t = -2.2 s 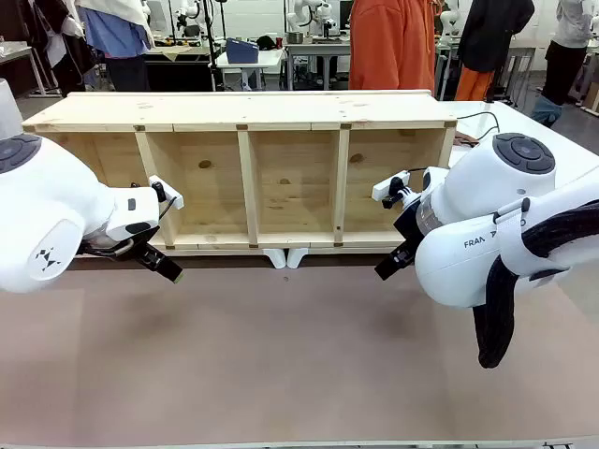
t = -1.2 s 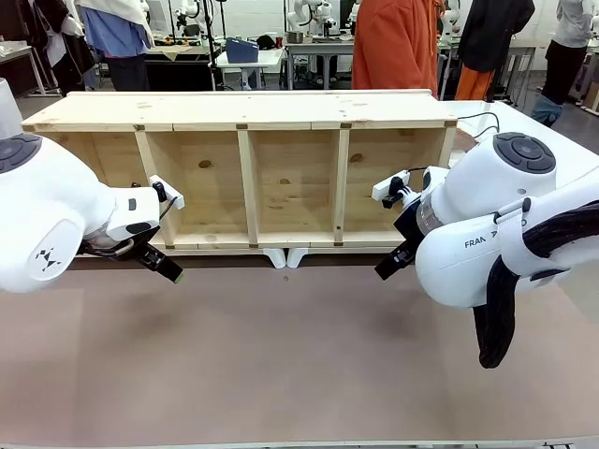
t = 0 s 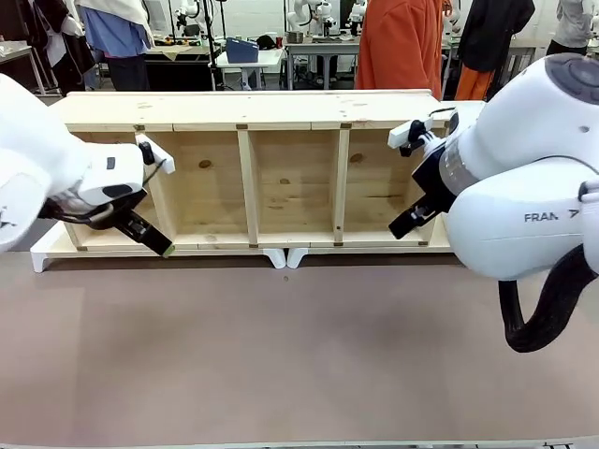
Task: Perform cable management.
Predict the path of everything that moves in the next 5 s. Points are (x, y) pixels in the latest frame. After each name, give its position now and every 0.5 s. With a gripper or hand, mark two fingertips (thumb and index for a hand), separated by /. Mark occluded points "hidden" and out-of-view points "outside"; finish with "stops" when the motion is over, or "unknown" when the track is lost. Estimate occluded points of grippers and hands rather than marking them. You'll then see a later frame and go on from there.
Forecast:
black power cable with plug: hidden hidden (478, 138) (478, 139) (478, 139) (478, 139) (477, 140) (474, 143) (464, 150) (372, 110) hidden
hand on the left: outside outside (464, 148)/(469, 158) (468, 146)/(473, 159) (470, 145)/(475, 159) (470, 146)/(475, 160) (469, 146)/(474, 160) (469, 146)/(473, 160) outside (269, 58)/(255, 79) outside
hand on the right: outside outside outside outside outside outside outside outside (459, 148)/(467, 148) outside (295, 94)/(290, 101)
robot's left gripper: (172, 255)/(140, 232) (142, 223)/(104, 198) (96, 218)/(50, 189) (18, 189)/outside (21, 193)/outside stops
robot's right gripper: (432, 211)/(395, 235) (460, 178)/(417, 201) (525, 149)/(469, 173) (576, 144)/(509, 168) stops

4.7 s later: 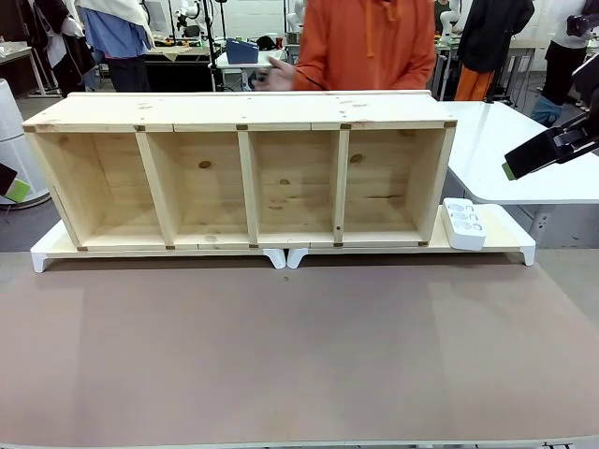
black power cable with plug: (316, 83) hidden hidden hidden hidden hidden hidden (194, 259) (193, 266) (194, 276) (186, 287)

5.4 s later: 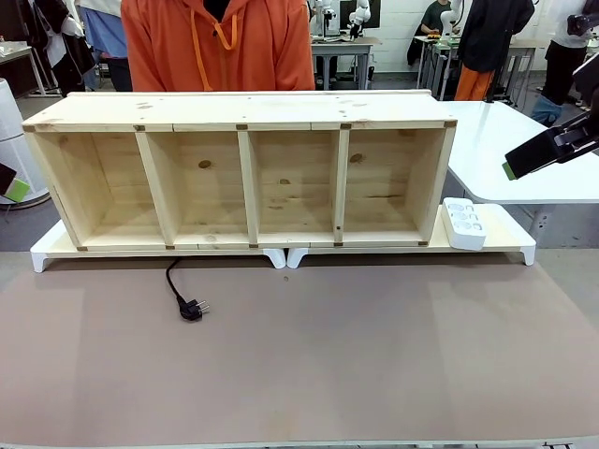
robot's right gripper: (578, 147)/(510, 171) (578, 147)/(510, 171) (578, 147)/(510, 171) (578, 147)/(510, 171) (566, 149)/(501, 174) (469, 148)/(415, 178) (369, 159)/(323, 187) (304, 177)/(263, 203) (276, 208)/(237, 233) (256, 233)/(221, 260) (247, 238)/(212, 265)

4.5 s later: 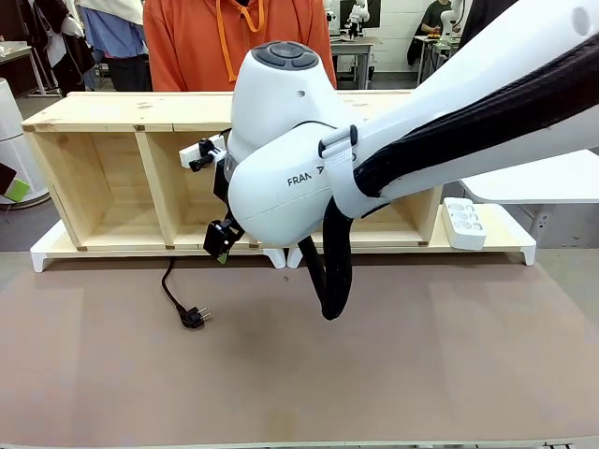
robot's right gripper: (256, 233)/(221, 260) (247, 238)/(212, 265) (247, 238)/(212, 265) (245, 238)/(211, 265) (220, 253)/(188, 280) (198, 272)/(163, 298) (192, 291)/(157, 316) (193, 302)/(159, 327) (192, 308)/(168, 326) (192, 309)/(170, 325) (189, 311)/(178, 320)

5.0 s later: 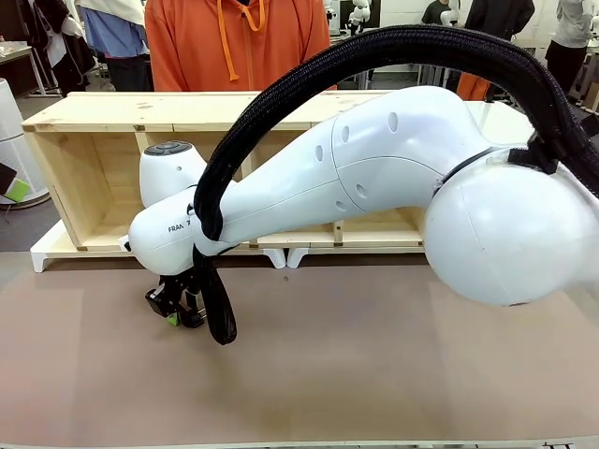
black power cable with plug: (173, 300) (179, 296) (181, 296) (181, 296) (181, 296) (184, 284) (193, 283) (212, 290) (231, 296) (246, 302) (251, 304)
robot's right gripper: (189, 311)/(178, 320) (188, 310)/(183, 314) (189, 310)/(183, 314) (189, 310)/(183, 314) (189, 310)/(183, 314) (190, 299)/(185, 303) (202, 295)/(196, 300) (228, 305)/(222, 310) (247, 318)/(240, 323) (263, 322)/(255, 327) (265, 321)/(257, 326)

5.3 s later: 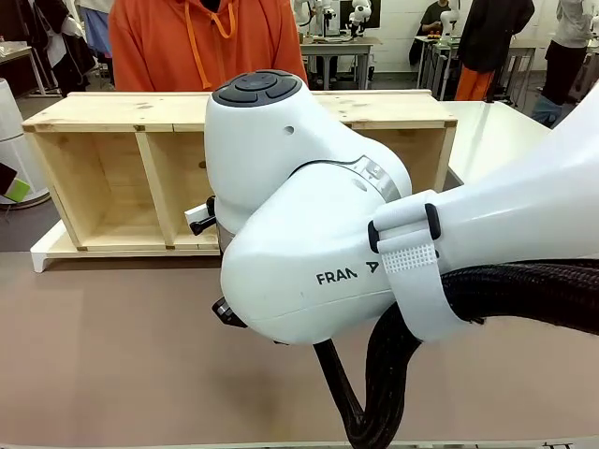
black power cable with plug: (251, 304) (273, 302) (309, 294) (346, 283) (367, 262) (381, 246) (390, 236) (397, 231) (396, 231) (402, 230) (412, 229)
robot's right gripper: (265, 321)/(257, 326) (284, 323)/(276, 328) (349, 329)/(340, 333) (391, 316)/(381, 319) (428, 283)/(418, 284) (455, 259)/(445, 258) (473, 232)/(464, 231) (483, 225)/(474, 225) (482, 225)/(473, 225) (492, 226)/(482, 226) (530, 214)/(520, 213)

